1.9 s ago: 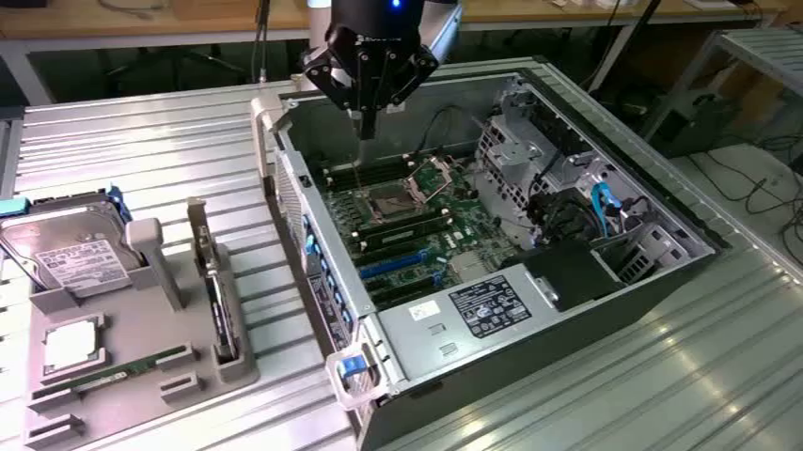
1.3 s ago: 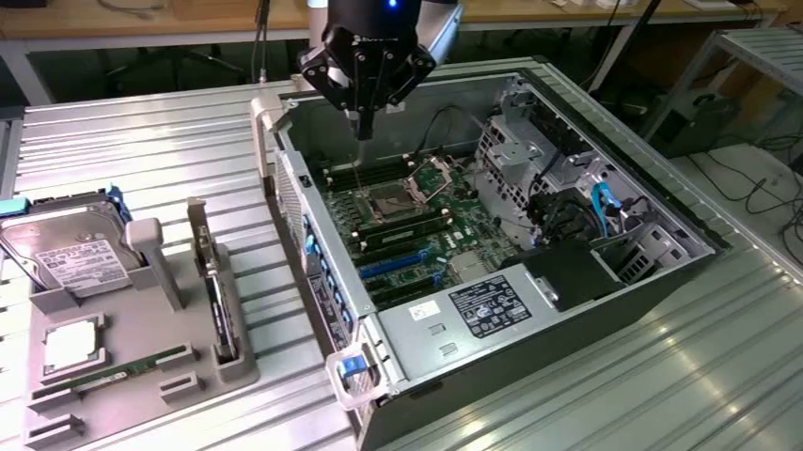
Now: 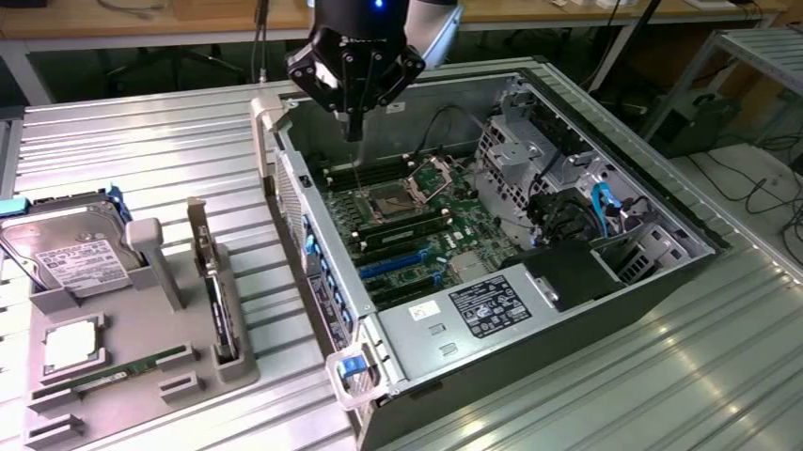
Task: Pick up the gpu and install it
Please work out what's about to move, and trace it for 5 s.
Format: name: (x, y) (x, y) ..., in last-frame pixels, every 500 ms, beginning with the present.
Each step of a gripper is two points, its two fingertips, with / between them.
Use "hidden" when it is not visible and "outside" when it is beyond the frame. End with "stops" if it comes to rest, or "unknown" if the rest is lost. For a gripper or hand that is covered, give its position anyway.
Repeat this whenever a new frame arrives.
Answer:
gripper: (353, 136)/(352, 136) (348, 137)/(347, 137) (344, 137)/(343, 138) (341, 138)/(341, 138) (339, 138)/(338, 138) (336, 139)/(335, 139) (333, 139)/(332, 139) (330, 140)/(330, 140) (328, 140)/(328, 140) stops

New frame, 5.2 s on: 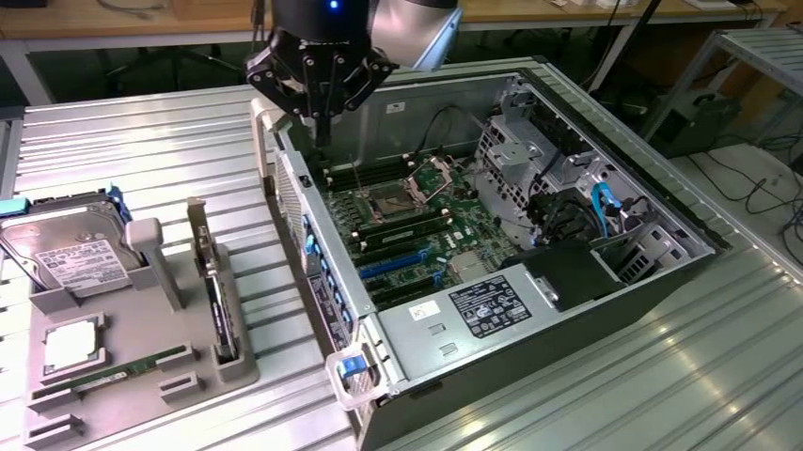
gripper: (322, 141)/(321, 141) (318, 142)/(317, 142) (314, 143)/(313, 143) (310, 143)/(309, 144) (306, 144)/(305, 144) (301, 145)/(300, 145) (297, 146)/(296, 146) (293, 147)/(292, 147) (289, 148)/(288, 148) (282, 149)/(282, 149) (278, 152)/(277, 152)

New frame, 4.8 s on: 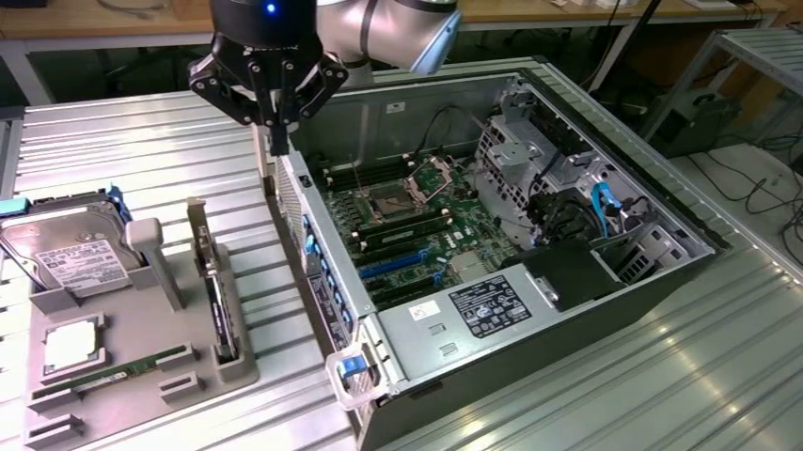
gripper: (280, 150)/(279, 151) (276, 154)/(275, 154) (273, 159)/(272, 159) (269, 163)/(269, 163) (265, 168)/(264, 168) (252, 172)/(252, 172) (238, 176)/(237, 177) (222, 183)/(221, 183) (210, 188)/(209, 188) (197, 193)/(197, 193) (185, 198)/(184, 198)

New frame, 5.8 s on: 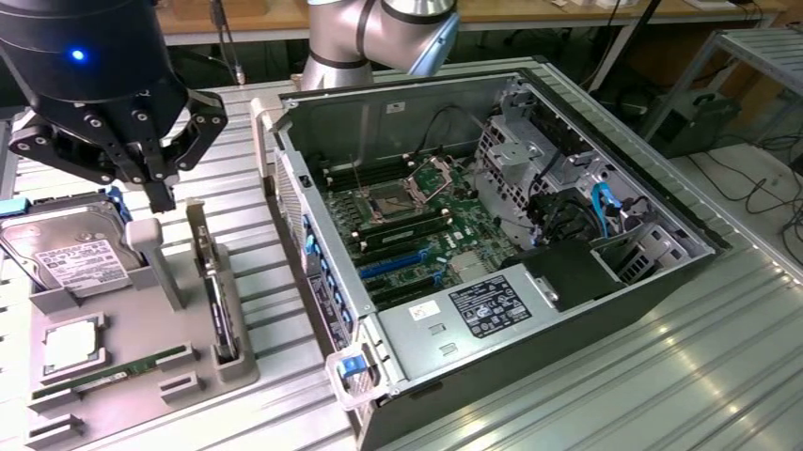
gripper: (166, 205)/(165, 205) (164, 205)/(163, 205) (164, 205)/(163, 205) (167, 204)/(159, 206) (179, 202)/(145, 208) (191, 198)/(132, 209) (194, 197)/(127, 210) (195, 202)/(128, 216) (196, 210)/(129, 225) (198, 219)/(132, 234) (200, 226)/(134, 241)

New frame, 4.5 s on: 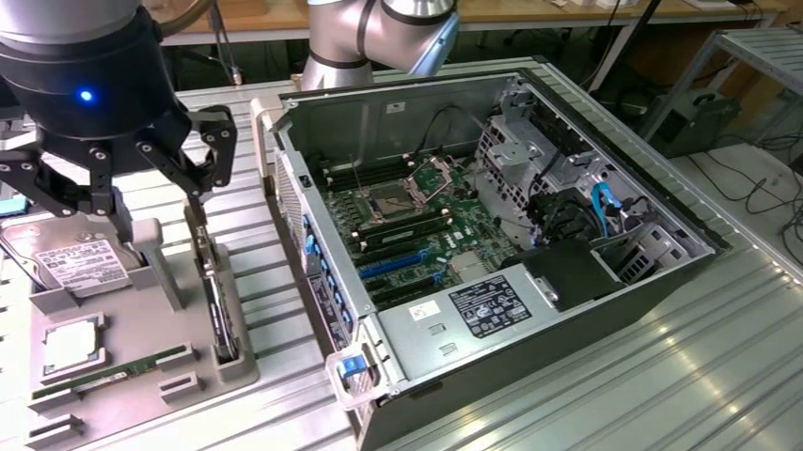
gripper: (198, 219)/(132, 234) (200, 226)/(134, 241) (205, 230)/(140, 245) (211, 230)/(147, 245) (216, 230)/(153, 245) (216, 229)/(154, 245) (217, 231)/(156, 247) (217, 235)/(157, 250) (219, 239)/(159, 254) (219, 242)/(160, 257) (222, 250)/(163, 265)

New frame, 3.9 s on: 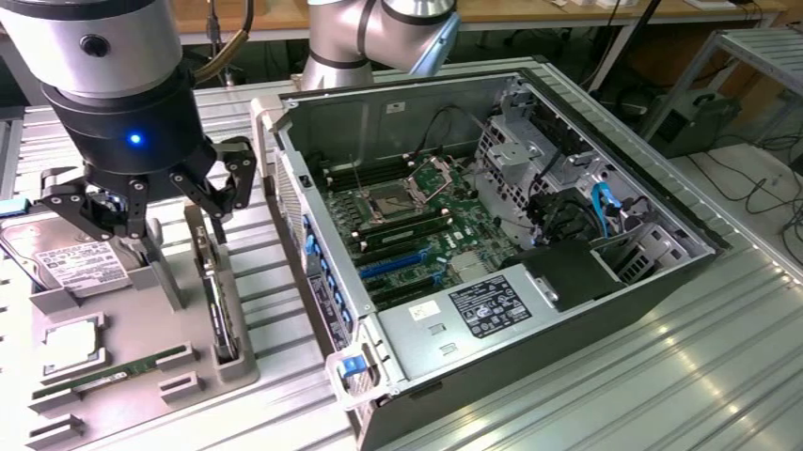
gripper: (218, 238)/(159, 254) (219, 241)/(160, 257) (221, 247)/(162, 263) (225, 262)/(167, 279) (227, 271)/(171, 288) (229, 277)/(174, 293) (230, 280)/(175, 297) stops

